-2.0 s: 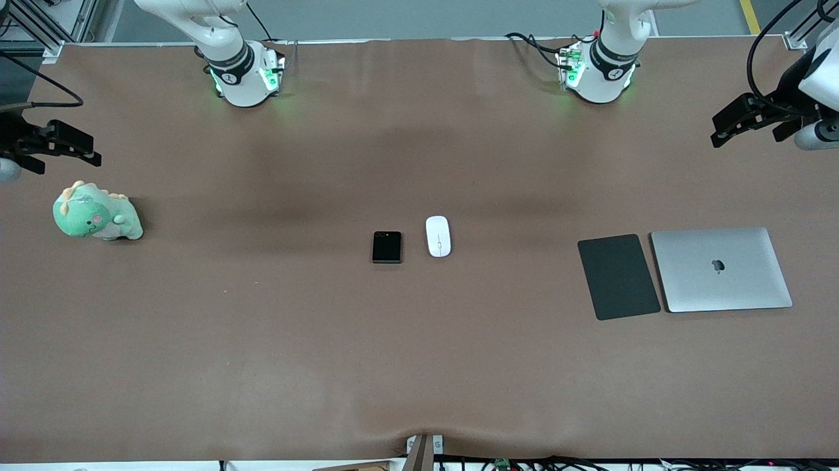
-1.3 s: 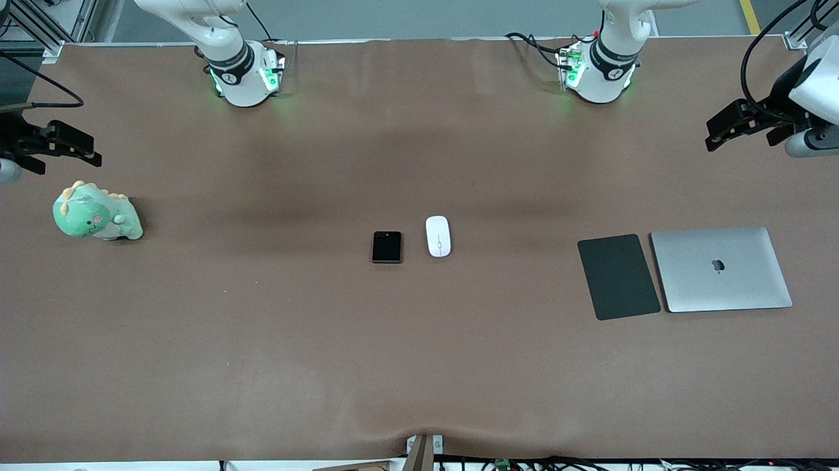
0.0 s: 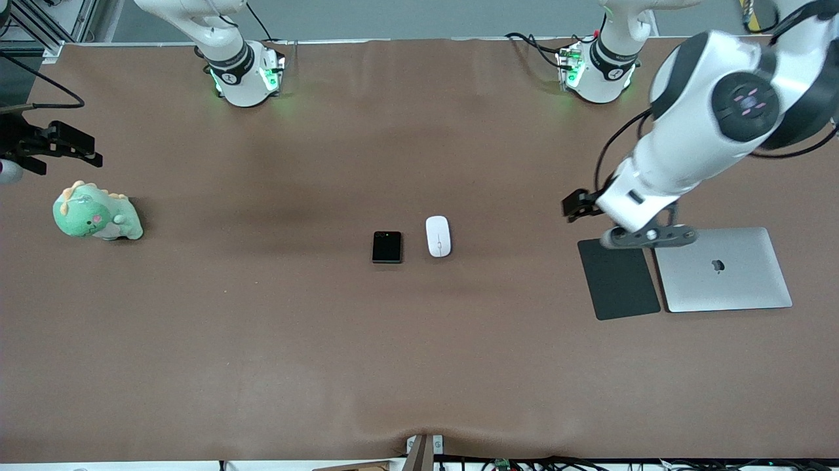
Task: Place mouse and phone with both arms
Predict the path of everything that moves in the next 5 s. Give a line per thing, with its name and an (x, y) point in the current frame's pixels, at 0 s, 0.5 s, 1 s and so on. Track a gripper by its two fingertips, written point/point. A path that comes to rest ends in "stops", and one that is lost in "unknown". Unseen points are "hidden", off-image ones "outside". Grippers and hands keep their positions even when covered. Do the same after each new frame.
robot's left gripper: (571, 218)/(618, 217) (494, 239)/(536, 236) (443, 242)/(480, 238) (425, 240)/(459, 235) (422, 241)/(453, 237) (422, 239)/(450, 236) (425, 239)/(446, 237) (425, 240)/(446, 237) (438, 254)/(460, 250) (488, 265)/(513, 260) (558, 271)/(585, 267)
robot's right gripper: (53, 174)/(103, 166) (53, 174)/(103, 166) (53, 174)/(103, 166) (54, 174)/(104, 166) (58, 175)/(107, 166) (64, 182)/(113, 172) (92, 213)/(139, 202) (122, 235)/(167, 223) (172, 256)/(214, 241) (211, 263)/(251, 245) (225, 270)/(264, 251)

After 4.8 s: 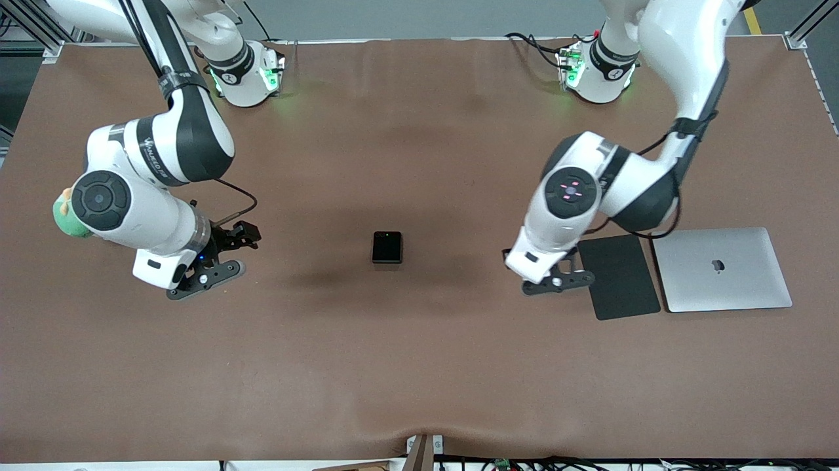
small black phone: (387, 246) (387, 246) (387, 246) (387, 246) (387, 246) (387, 246) (387, 246) (383, 246) (378, 246) (335, 245) (287, 242)
robot's left gripper: (521, 267)/(547, 263) (588, 271)/(614, 267) (612, 276)/(636, 270) (613, 279)/(636, 275) (618, 282)/(639, 279) (613, 283)/(634, 280) (610, 283)/(630, 280) (606, 285)/(636, 281) (630, 290)/(668, 286) (670, 269)/(716, 263) (695, 202)/(749, 194)
robot's right gripper: (215, 265)/(255, 247) (236, 268)/(276, 253) (265, 264)/(304, 255) (316, 258)/(352, 251) (345, 260)/(379, 258) (368, 255)/(401, 253) (368, 253)/(401, 253) (372, 251)/(400, 252) (366, 248)/(393, 251) (325, 249)/(353, 252) (270, 246)/(299, 248)

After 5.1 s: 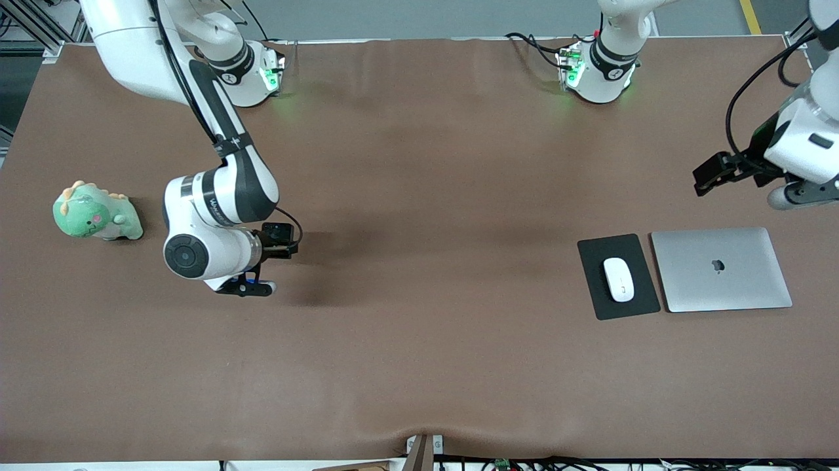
small black phone: (277, 241) (233, 239) (206, 235) stops
robot's left gripper: (699, 192)/(754, 183) (711, 173)/(768, 167) (709, 171)/(766, 166) (704, 169)/(760, 166) (708, 161)/(765, 158) stops
robot's right gripper: (264, 245)/(292, 246) (223, 247)/(250, 245) (196, 243)/(221, 240) (191, 241)/(215, 238) (185, 242)/(214, 236) (150, 253)/(183, 245) (102, 258)/(142, 247) (37, 260)/(86, 248) (7, 233)/(61, 222) (23, 192)/(74, 187) (48, 165)/(95, 160)

